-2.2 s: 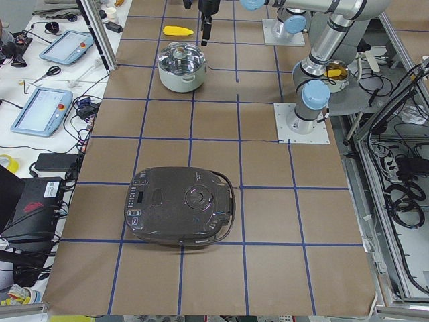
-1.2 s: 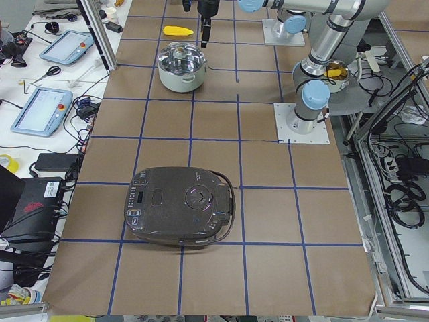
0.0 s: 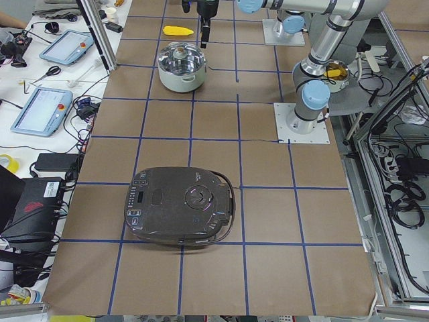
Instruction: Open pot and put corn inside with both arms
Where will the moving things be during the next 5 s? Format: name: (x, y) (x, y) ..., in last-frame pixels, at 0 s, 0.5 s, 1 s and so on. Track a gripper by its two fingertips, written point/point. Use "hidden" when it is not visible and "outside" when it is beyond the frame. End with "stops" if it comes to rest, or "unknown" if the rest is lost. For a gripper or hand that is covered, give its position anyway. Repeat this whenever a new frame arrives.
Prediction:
robot's left gripper: (203, 49)/(202, 36) (203, 49)/(202, 36) (203, 49)/(202, 36) (203, 49)/(202, 36) (203, 49)/(202, 36) (203, 49)/(203, 36) (203, 49)/(203, 36) (197, 48)/(197, 34) (178, 47)/(178, 33) (176, 55)/(176, 42) (176, 60)/(176, 47)
robot's right gripper: outside outside outside outside outside outside outside outside (189, 5)/outside (180, 21)/(183, 12) (180, 31)/(181, 22)

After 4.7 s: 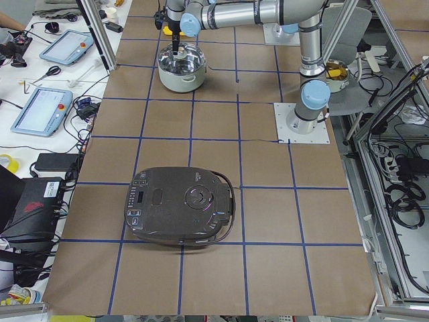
glass pot lid: (181, 57) (181, 57) (181, 57) (181, 57) (180, 53) (179, 47) (174, 53) (174, 80) (178, 117) (179, 131) (180, 135)
yellow corn cob: (178, 31) (178, 31) (178, 31) (178, 31) (176, 26) (173, 19) (172, 19) (173, 30) (176, 46) (179, 57) (182, 67)
robot's left gripper: (176, 57)/(176, 45) (176, 59)/(177, 47) (177, 58)/(177, 48) (177, 58)/(178, 52) (177, 57)/(177, 50) (176, 47)/(176, 40) (166, 65)/(166, 57) (169, 109)/(169, 101) (174, 126)/(175, 118) (175, 131)/(176, 123) (175, 134)/(176, 122)
robot's right gripper: (179, 25)/(181, 16) (180, 34)/(182, 26) (181, 38)/(183, 30) (180, 38)/(181, 34) (177, 33)/(178, 29) (173, 25)/(174, 22) (173, 29)/(174, 26) (175, 41)/(176, 38) (178, 55)/(179, 52) (180, 61)/(181, 55) (179, 58)/(180, 47)

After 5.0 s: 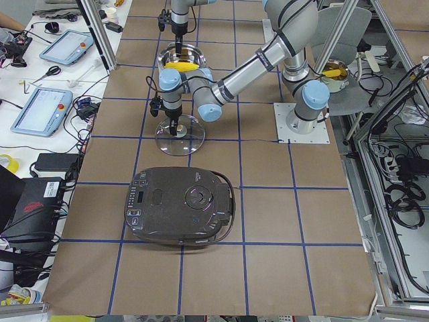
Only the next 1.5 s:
robot's left gripper: (175, 134)/(176, 123) (171, 118)/(172, 104) (179, 65)/(180, 51) (197, 45)/(198, 31)
robot's right gripper: (179, 59)/(180, 47) (183, 35)/(184, 25) (193, 9)/outside (206, 1)/outside

